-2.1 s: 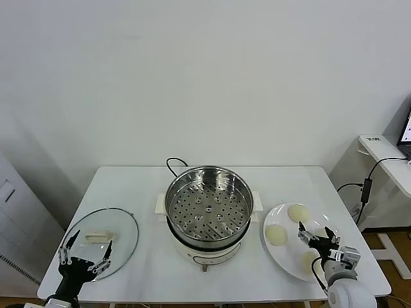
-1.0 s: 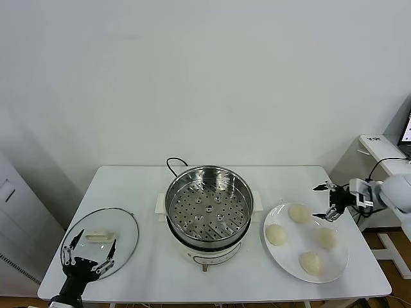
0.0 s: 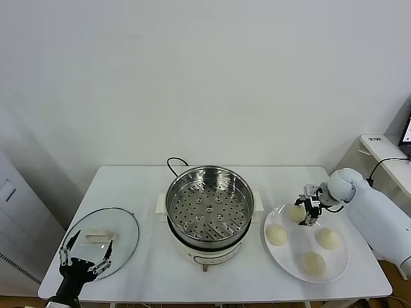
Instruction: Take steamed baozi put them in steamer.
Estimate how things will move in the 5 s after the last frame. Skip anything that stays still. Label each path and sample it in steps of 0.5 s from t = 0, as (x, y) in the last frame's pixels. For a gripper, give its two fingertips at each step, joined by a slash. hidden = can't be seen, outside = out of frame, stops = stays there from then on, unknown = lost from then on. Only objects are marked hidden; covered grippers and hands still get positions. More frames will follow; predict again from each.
white baozi: (298, 213) (287, 191) (276, 169) (230, 172) (209, 193) stops
robot's left gripper: (80, 230)/(111, 239) (78, 230)/(110, 239) (73, 229)/(105, 237) (68, 229)/(101, 237) (69, 228)/(102, 235) (70, 229)/(103, 236) (72, 226)/(105, 234) (72, 225)/(105, 233) (72, 229)/(105, 237) stops
robot's right gripper: (300, 208)/(302, 222) (301, 199)/(303, 206) (260, 161)/(263, 166) (218, 180)/(224, 183) (204, 196)/(213, 197) (196, 191)/(218, 193) (230, 156)/(247, 176) (276, 189)/(285, 212) (280, 217)/(289, 240) (276, 226)/(284, 248) (282, 228)/(285, 238)

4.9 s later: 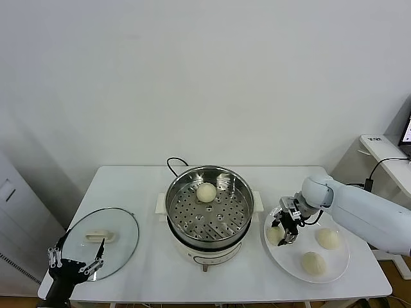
white baozi: (276, 235) (273, 205) (240, 185) (196, 204) (185, 210) stops
white baozi: (312, 263) (312, 263) (312, 263) (312, 263) (312, 263) (312, 263) (312, 263) (312, 263) (312, 260) (310, 253) (282, 223)
robot's left gripper: (70, 230)/(103, 238) (70, 228)/(103, 236) (69, 227)/(103, 235) (69, 227)/(103, 234) (70, 226)/(104, 234) (71, 224)/(105, 232) (74, 223)/(108, 231) (75, 226)/(109, 234) stops
robot's right gripper: (279, 230)/(284, 243) (275, 191)/(278, 200) (224, 184)/(226, 193) (195, 206)/(197, 217) (189, 203)/(191, 224) (230, 173)/(236, 197) (291, 197)/(302, 222) (312, 241)/(326, 266) (313, 252)/(327, 276) (314, 254)/(320, 265) (288, 194)/(292, 203)

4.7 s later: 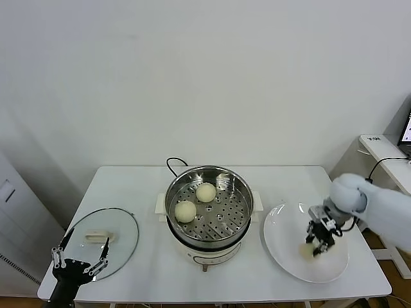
white baozi: (310, 250) (264, 205) (226, 193) (216, 220) (215, 227) stops
white baozi: (327, 238) (327, 238) (327, 238) (327, 238) (327, 238) (327, 238) (327, 238) (328, 238) (328, 238) (317, 225) (284, 197)
robot's right gripper: (309, 238)/(314, 247) (264, 174)/(269, 182) (217, 196)/(225, 200) (213, 225)/(223, 226) (203, 221)/(225, 222) (239, 167)/(258, 188) (309, 189)/(320, 212) (327, 219)/(338, 243) (328, 228)/(339, 251) (326, 229)/(330, 239) (282, 181)/(284, 188)

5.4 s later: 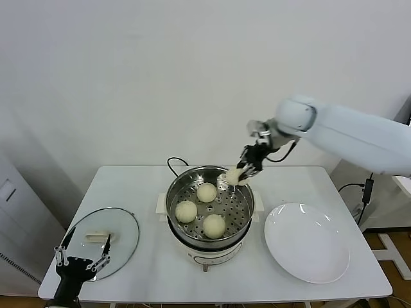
white baozi: (236, 176) (232, 198) (232, 204) stops
robot's left gripper: (75, 228)/(109, 234) (75, 229)/(109, 235) (75, 228)/(109, 235) (74, 226)/(108, 233) (78, 221)/(111, 227) (79, 218)/(112, 226) (76, 216)/(108, 226) (83, 226)/(100, 242) (88, 229)/(98, 245) (90, 218)/(97, 233) (91, 214)/(97, 226)
robot's right gripper: (238, 177)/(240, 184) (237, 195)/(239, 203) (236, 189)/(241, 211) (231, 157)/(229, 180) (258, 127)/(240, 139) (300, 177)/(278, 179) (330, 223)/(305, 223) (332, 230)/(306, 231) (330, 235)/(304, 236) (331, 238)/(305, 239) (331, 239)/(305, 240)

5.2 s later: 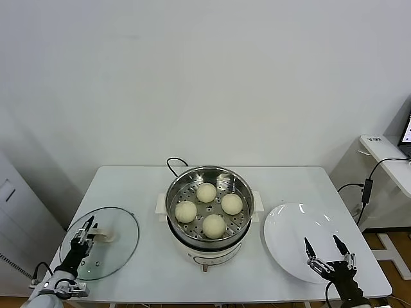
glass lid with cream handle: (100, 243) (90, 225) (103, 209) (142, 199) (184, 202) (205, 202) (209, 203) stops
robot's left gripper: (93, 215)/(96, 223) (86, 208)/(87, 209) (83, 175)/(84, 176) (133, 170)/(134, 172) (176, 174)/(176, 176) (201, 172)/(201, 174) (204, 175)/(204, 177) (202, 178)/(205, 186) (186, 171)/(202, 191) (149, 160)/(175, 176) (112, 188)/(142, 196)
robot's right gripper: (332, 239)/(305, 240) (329, 235)/(303, 237) (324, 227)/(299, 230) (328, 225)/(303, 228) (327, 225)/(303, 229) (328, 228)/(304, 231) (328, 228)/(304, 231) (326, 225)/(302, 229) (320, 218)/(296, 221) (315, 209)/(291, 211) (311, 217)/(287, 219)

